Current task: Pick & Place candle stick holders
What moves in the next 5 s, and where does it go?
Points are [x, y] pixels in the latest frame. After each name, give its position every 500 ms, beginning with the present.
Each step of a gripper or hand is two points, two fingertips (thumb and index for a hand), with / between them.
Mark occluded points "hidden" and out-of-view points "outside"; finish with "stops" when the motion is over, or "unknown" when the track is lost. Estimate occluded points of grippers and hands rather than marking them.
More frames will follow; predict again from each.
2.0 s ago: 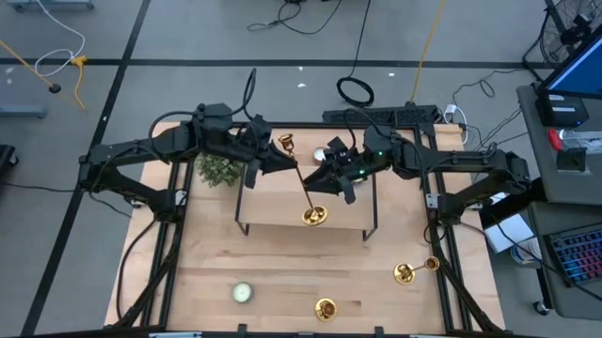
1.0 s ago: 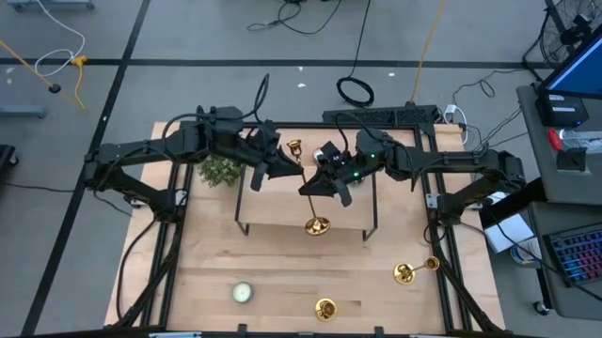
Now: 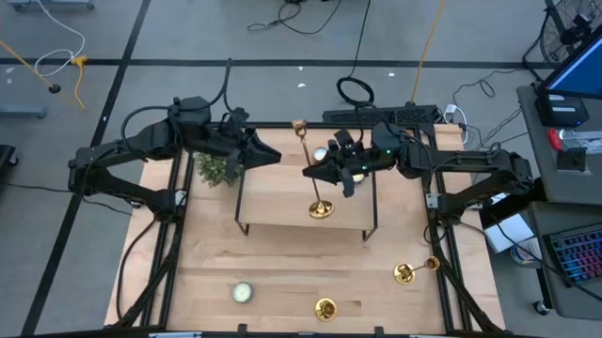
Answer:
tall gold candlestick holder: [312, 174] [314, 139] [309, 134] [305, 137] [295, 160] [292, 184] [299, 192] [306, 196] stops
passerby's hand: outside outside outside outside outside outside outside outside [94, 35]/[102, 38] [63, 130]/[67, 136] [6, 223]/[2, 231]
robot's left gripper: [282, 156]/[280, 160] [267, 158]/[267, 162] [242, 142]/[243, 146] [245, 149]/[247, 153] [247, 152]/[248, 157] stops
robot's right gripper: [303, 172]/[303, 172] [306, 135]/[307, 134] [294, 142]/[294, 142] [299, 128]/[300, 127] [290, 153]/[291, 152] [285, 182]/[286, 181] [297, 186]/[297, 185] [300, 194]/[301, 193] stops

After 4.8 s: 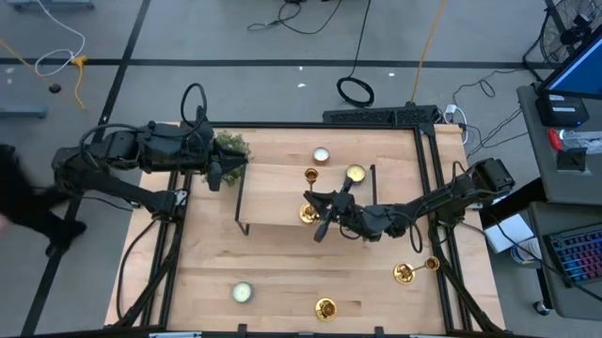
robot's right gripper: [304, 193]/[305, 192] [302, 196]/[302, 195] [300, 197]/[300, 196] [301, 196]/[301, 195] [300, 196]/[302, 193] [300, 197]/[302, 193] [299, 199]/[301, 194] [298, 201]/[303, 191] [299, 203]/[305, 190] [312, 210]/[316, 197] [329, 224]/[330, 213]

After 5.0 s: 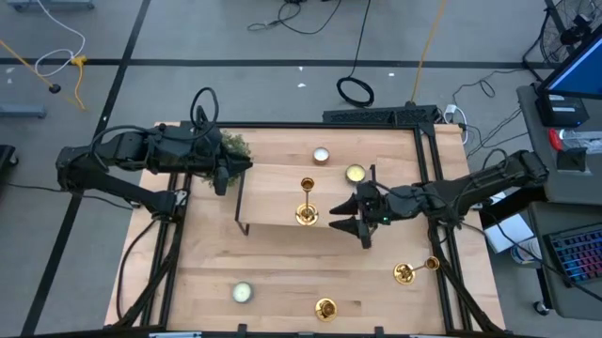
robot's left gripper: [252, 159]/[254, 164] [252, 159]/[254, 164] [252, 157]/[254, 162] [252, 155]/[254, 160] [248, 166]/[251, 170] [263, 230]/[265, 235] [244, 275]/[248, 280] [216, 273]/[221, 276] [219, 276]/[226, 277] [226, 291]/[231, 293] [222, 278]/[237, 287]
robot's right gripper: [329, 224]/[330, 213] [351, 228]/[349, 220] [352, 194]/[354, 188] [357, 170]/[363, 163] [366, 171]/[370, 163] [367, 184]/[369, 174] stops

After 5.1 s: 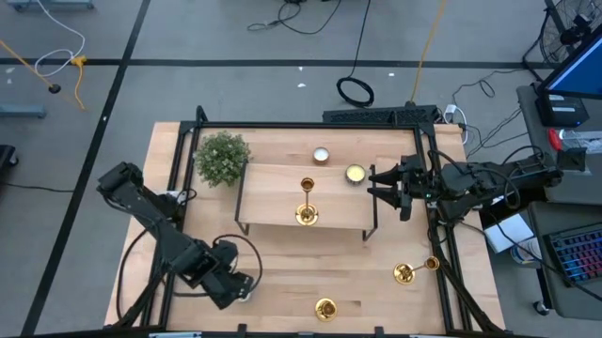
robot's left gripper: [220, 279]/[239, 286] [232, 292]/[256, 299] [230, 287]/[255, 294] [229, 287]/[253, 293] [227, 287]/[251, 293] [226, 287]/[250, 293] [227, 289]/[251, 295] [229, 290]/[250, 296] [236, 293]/[252, 299] [246, 274]/[263, 280] [243, 237]/[261, 244]

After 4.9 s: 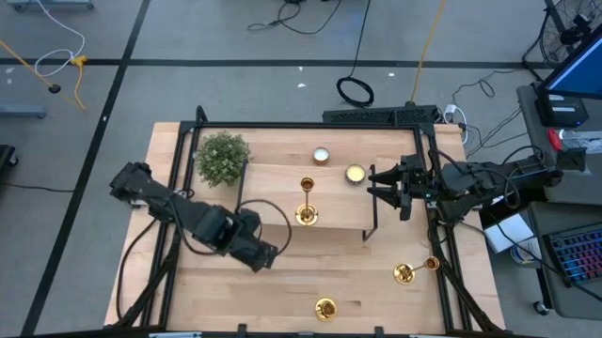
pale green candle: hidden hidden [256, 151] [263, 141] hidden hidden hidden hidden hidden hidden hidden
robot's left gripper: [244, 246]/[262, 253] [245, 204]/[263, 212] [243, 156]/[259, 163] [259, 143]/[271, 152] [282, 150]/[292, 161] [288, 162]/[296, 175] [296, 164]/[304, 177] [301, 167]/[308, 180] stops
robot's right gripper: [367, 189]/[368, 178] [367, 189]/[368, 179] [367, 185]/[369, 175] [366, 174]/[370, 165] [355, 181]/[360, 172] [356, 178]/[361, 169] stops

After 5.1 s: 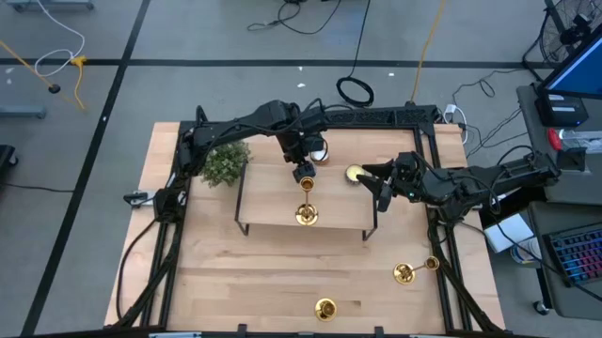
robot's left gripper: [301, 166]/[306, 179] [301, 167]/[306, 181] [301, 169]/[305, 183] [300, 168]/[305, 183] [300, 168]/[305, 183] [301, 167]/[306, 185] [306, 162]/[311, 179] [292, 134]/[298, 147] [286, 152]/[286, 152] [276, 168]/[276, 168] [283, 174]/[283, 174]

